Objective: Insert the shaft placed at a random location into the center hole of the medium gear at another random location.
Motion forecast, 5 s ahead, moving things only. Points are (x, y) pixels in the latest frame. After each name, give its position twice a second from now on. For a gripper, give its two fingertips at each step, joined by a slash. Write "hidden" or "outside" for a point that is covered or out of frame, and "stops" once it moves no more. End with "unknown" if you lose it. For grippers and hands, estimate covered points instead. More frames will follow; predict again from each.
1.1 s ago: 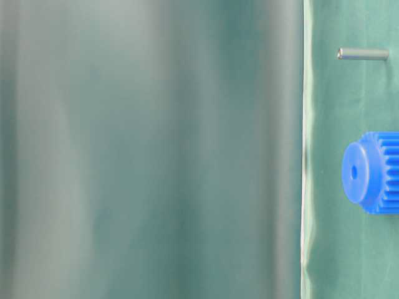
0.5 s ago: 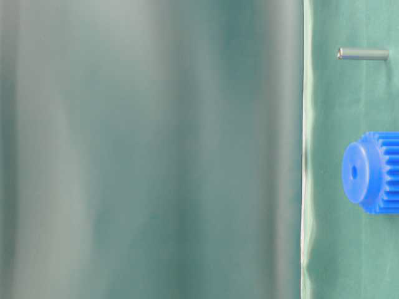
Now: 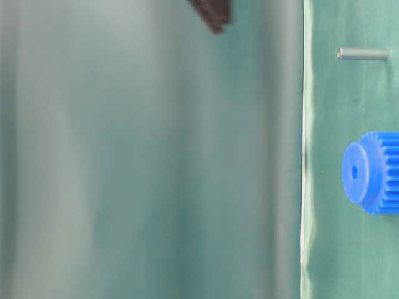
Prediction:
silver metal shaft: (363, 54) (363, 54) (363, 54) (363, 54) (338, 58) (307, 61) (297, 79) (297, 136) (299, 168) (324, 172) (350, 173)
black robot gripper: (227, 22)/(218, 32) (314, 48)/(297, 50) (351, 59)/(331, 57) (349, 62)/(337, 60) (320, 65)/(316, 63) (288, 67)/(285, 65) (279, 86)/(276, 84) (278, 143)/(276, 141) (280, 175)/(278, 173) (305, 180)/(301, 177) (330, 181)/(326, 178)

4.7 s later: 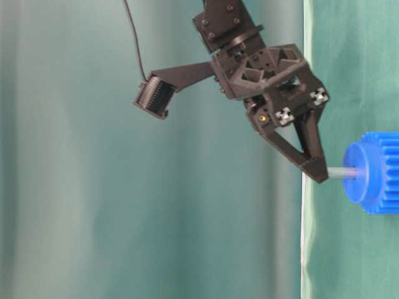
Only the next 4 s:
silver metal shaft: (340, 173) (357, 173) hidden hidden hidden hidden (368, 176) stops
black robot gripper: (321, 181)/(317, 178) (337, 181)/(332, 178) (342, 183)/(338, 179) (347, 184)/(343, 180) (327, 182)/(323, 178) (291, 179)/(288, 175) (255, 174)/(253, 170) (229, 96)/(227, 93) (189, 24)/(191, 32)

